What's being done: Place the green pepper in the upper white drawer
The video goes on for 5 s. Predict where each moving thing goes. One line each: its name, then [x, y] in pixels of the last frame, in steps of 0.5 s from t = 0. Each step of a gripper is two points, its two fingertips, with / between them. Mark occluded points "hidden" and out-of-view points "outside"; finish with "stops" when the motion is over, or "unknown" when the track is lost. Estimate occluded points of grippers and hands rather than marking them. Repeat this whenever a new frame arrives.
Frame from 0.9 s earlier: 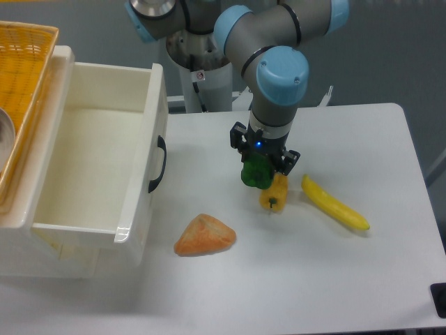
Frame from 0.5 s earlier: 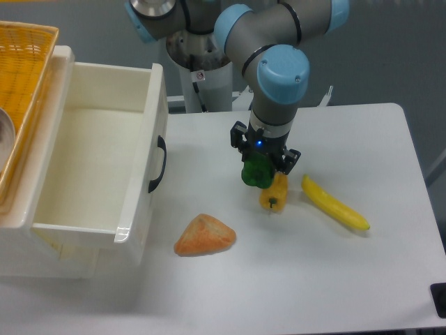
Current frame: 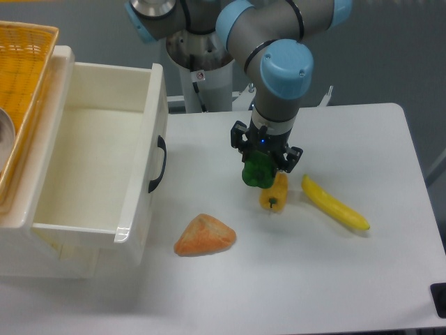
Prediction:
green bell pepper: [259, 171] [252, 167] [229, 158] [197, 147] [152, 133] [118, 127] [103, 130] [94, 134] [92, 137] [93, 138] [98, 143]
gripper: [262, 171]/[248, 165] [255, 167]/[241, 161] [235, 162]/[219, 159] [194, 149]/[177, 145] [157, 132]/[138, 127] [118, 129]/[99, 122] [113, 134]/[90, 125] [104, 138]/[80, 128] [101, 141]/[77, 131] [104, 142]/[81, 133] [108, 142]/[77, 130]

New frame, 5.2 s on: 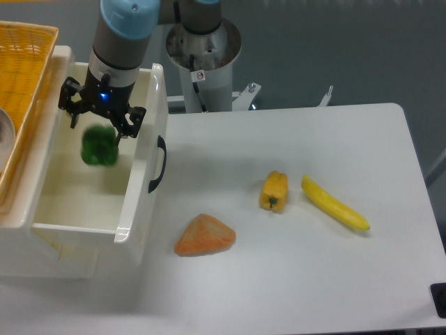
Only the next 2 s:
green bell pepper: [100, 145] [116, 164] stops
gripper: [116, 141]/[73, 124] [117, 140]/[73, 123] [138, 134]/[92, 118] [187, 142]/[141, 127] [229, 154]/[189, 138]

